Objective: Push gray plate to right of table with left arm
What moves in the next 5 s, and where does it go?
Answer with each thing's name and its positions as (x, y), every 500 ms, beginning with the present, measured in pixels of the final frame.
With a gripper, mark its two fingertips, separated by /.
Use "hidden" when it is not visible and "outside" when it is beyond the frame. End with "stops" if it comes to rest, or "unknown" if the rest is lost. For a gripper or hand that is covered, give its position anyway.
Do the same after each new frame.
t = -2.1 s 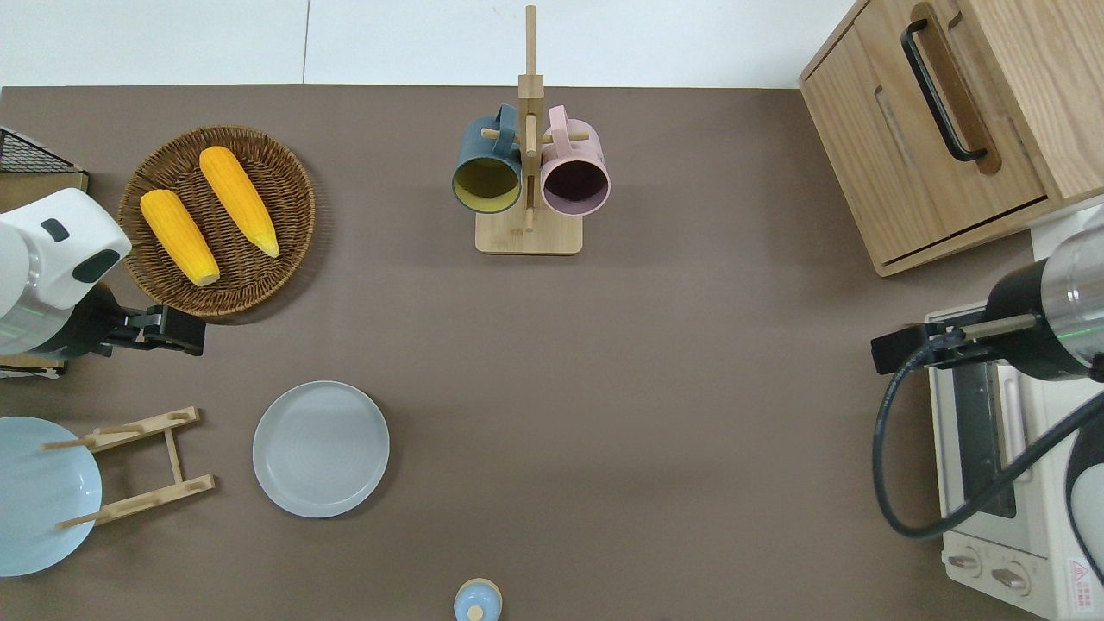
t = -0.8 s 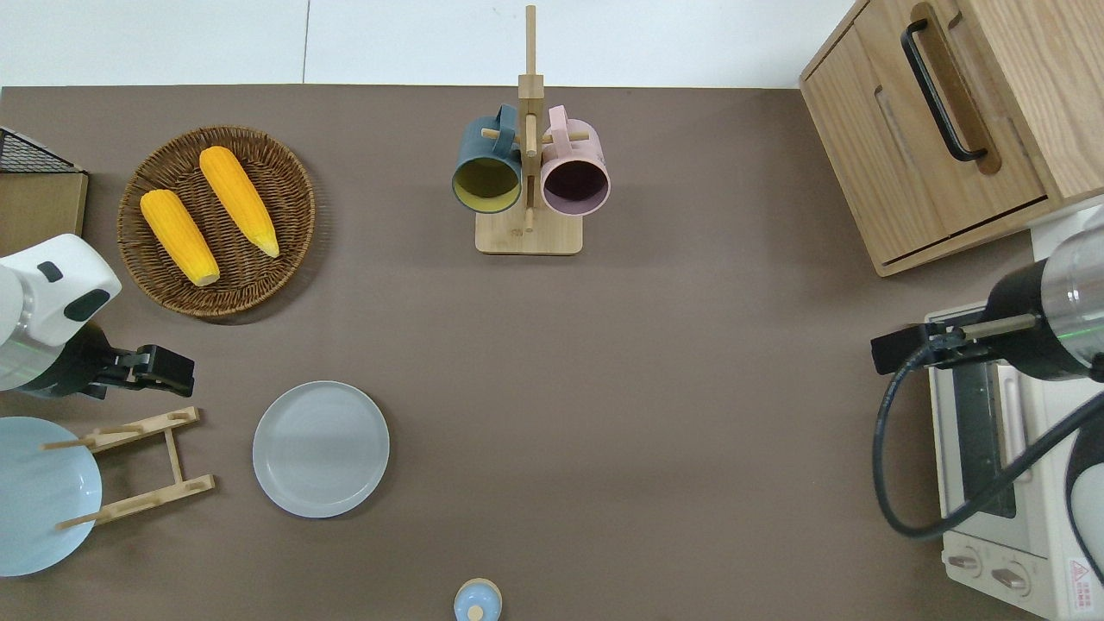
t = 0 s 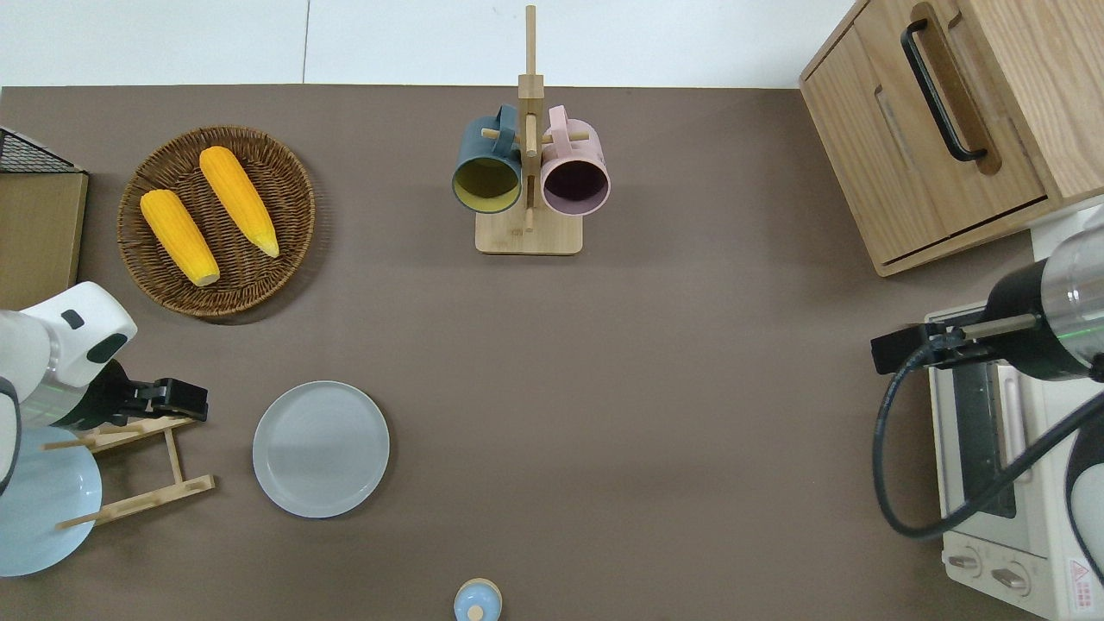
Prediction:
gray plate: (321, 448) (321, 448) (321, 448) (321, 448) (321, 448) (321, 448) (326, 447) (329, 445) (346, 444) (376, 443) (406, 442)
robot's left gripper: (220, 427)/(149, 432) (264, 441)/(197, 451) (275, 446)/(213, 455) (284, 451)/(227, 461) (288, 450)/(232, 460) (285, 453)/(244, 460) (267, 456)/(265, 457) (267, 456)/(266, 456) (276, 456)/(274, 456) (320, 458)/(318, 459) (355, 464)/(353, 464)

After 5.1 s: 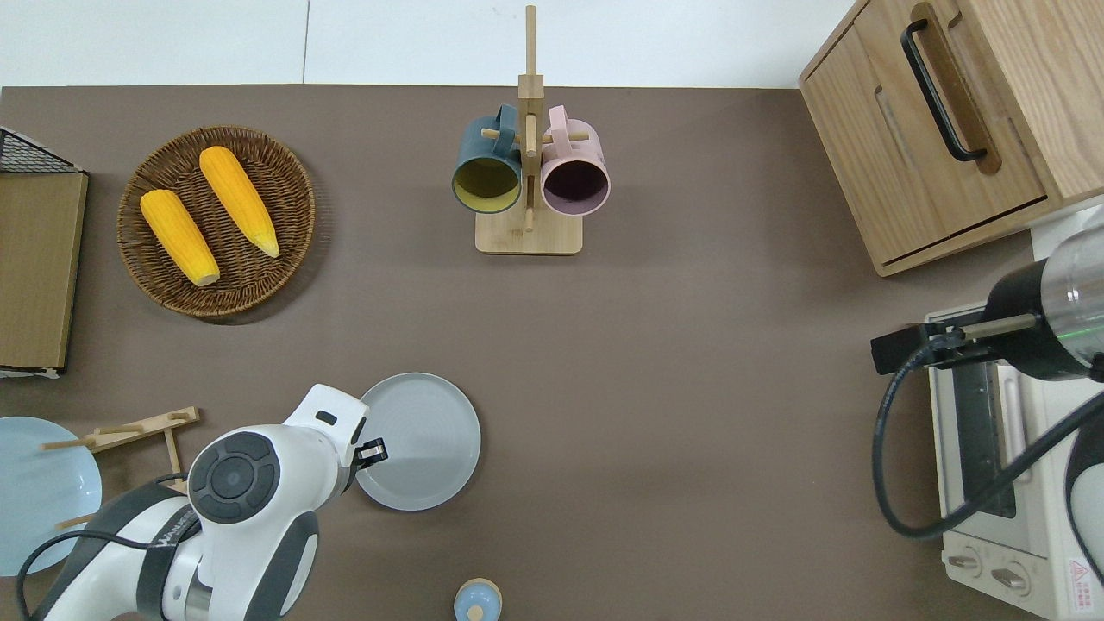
gray plate: (414, 442) (446, 437) (475, 432) (513, 429) (555, 427) (597, 424) (639, 423) (659, 416) (671, 412) stops
robot's left gripper: (363, 464)/(361, 465) (396, 461)/(395, 462) (430, 461)/(428, 461) (464, 459)/(462, 460) (519, 459)/(518, 460) (578, 462)/(577, 463) (613, 458)/(612, 459) (623, 456)/(622, 457) (636, 442)/(599, 473) (575, 416)/(521, 447) (443, 347)/(377, 377)

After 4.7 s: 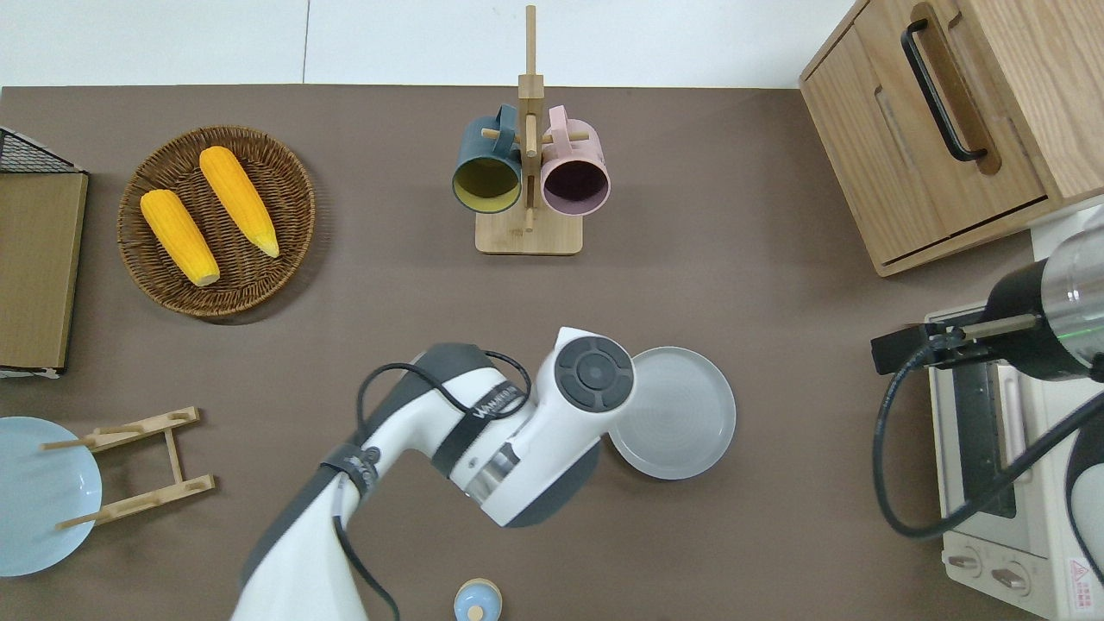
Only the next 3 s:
robot's left gripper: (525, 394)/(467, 424) (400, 330)/(331, 359) (262, 304)/(182, 323) (195, 324)/(106, 340) (141, 360)/(44, 372) (149, 351)/(57, 359) (133, 352)/(42, 356)

